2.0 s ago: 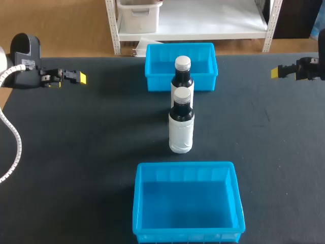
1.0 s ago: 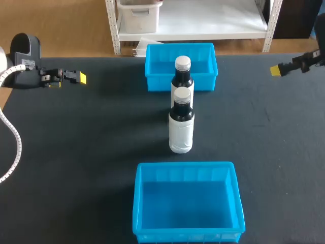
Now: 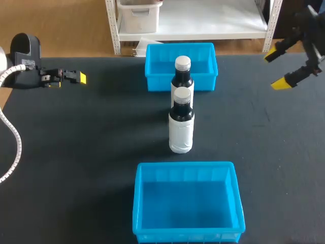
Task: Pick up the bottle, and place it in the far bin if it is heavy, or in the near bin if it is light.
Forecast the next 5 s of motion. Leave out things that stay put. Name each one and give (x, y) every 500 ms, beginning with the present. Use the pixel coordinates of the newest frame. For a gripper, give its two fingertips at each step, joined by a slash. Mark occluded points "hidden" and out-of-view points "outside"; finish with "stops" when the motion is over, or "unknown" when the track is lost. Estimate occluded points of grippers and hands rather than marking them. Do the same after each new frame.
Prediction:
robot's right gripper: (272, 86)/(265, 62) (245, 94)/(238, 72) (221, 108)/(217, 84) (202, 113)/(198, 91) (191, 118)/(189, 96) (183, 119)/(181, 97) (179, 118)/(178, 96) (178, 117)/(177, 97) (177, 116)/(175, 100) (176, 113)/(175, 102) (176, 114)/(175, 103)

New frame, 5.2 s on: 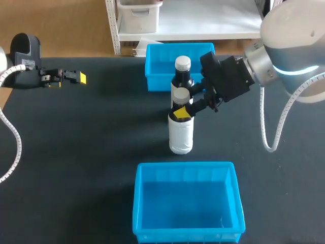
robot's right gripper: (175, 114)/(174, 104) (176, 118)/(175, 102) (176, 115)/(175, 104) (176, 116)/(175, 105) (177, 121)/(175, 104) (177, 123)/(174, 101) (176, 124)/(173, 102) (176, 122)/(173, 104) (175, 118)/(174, 107) (175, 118)/(173, 107) (177, 116)/(175, 105)

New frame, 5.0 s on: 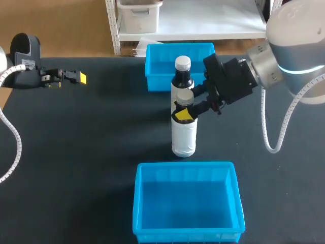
dark bottle with white label and cap: (184, 125) (192, 118) (201, 110) (209, 103) (212, 106) (216, 106) (224, 103) (237, 91) (253, 70) (238, 42) (211, 37)
robot's right gripper: (177, 116)/(175, 105) (179, 107)/(177, 96) (190, 100)/(188, 89) (202, 93)/(199, 82) (206, 96)/(204, 85) (210, 96)/(208, 86) (215, 94)/(213, 83) (233, 84)/(232, 74) (247, 60)/(247, 50) (231, 32)/(231, 22) (201, 21)/(201, 11)

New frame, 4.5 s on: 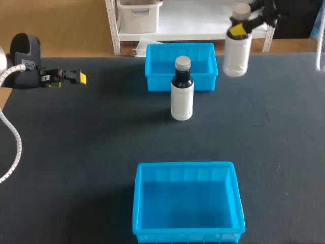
dark bottle with white label and cap: (238, 42) (211, 37) (187, 34) (173, 38) (168, 44) (167, 51) stops
robot's right gripper: (231, 32)/(231, 22) (201, 21)/(201, 11) (179, 25)/(179, 15) (165, 28)/(165, 18) (159, 35)/(160, 26) (159, 42)/(161, 33) (159, 46)/(161, 37) (159, 48)/(162, 36) (178, 45)/(183, 29) (219, 42)/(219, 29) (247, 50)/(241, 39)

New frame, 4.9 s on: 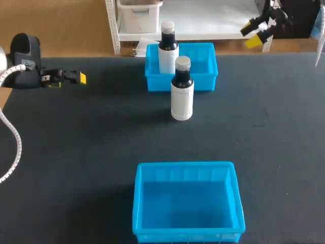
robot's right gripper: (246, 46)/(241, 35) (240, 69)/(231, 58) (222, 77)/(219, 61) (219, 77)/(222, 59) (215, 80)/(219, 58) (211, 77)/(212, 57) (196, 83)/(196, 63) (190, 83)/(189, 65) (183, 86)/(181, 67) (180, 85)/(178, 67) (178, 82)/(176, 70)

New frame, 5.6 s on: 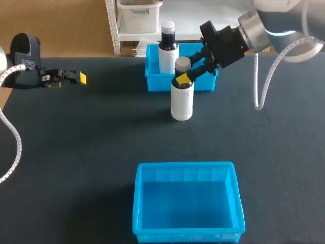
dark bottle with white label and cap: (182, 90) (182, 90) (184, 81) (200, 70) (218, 58) (236, 46) (249, 30) (225, 24) (204, 31) (199, 40) (199, 44)
robot's right gripper: (177, 81)/(176, 72) (177, 80)/(176, 71) (179, 71)/(178, 62) (188, 56)/(187, 47) (207, 45)/(207, 36) (235, 33)/(236, 23) (245, 18)/(246, 8) (220, 12)/(220, 3) (198, 20)/(197, 12) (195, 30)/(195, 22) (194, 34)/(193, 26)

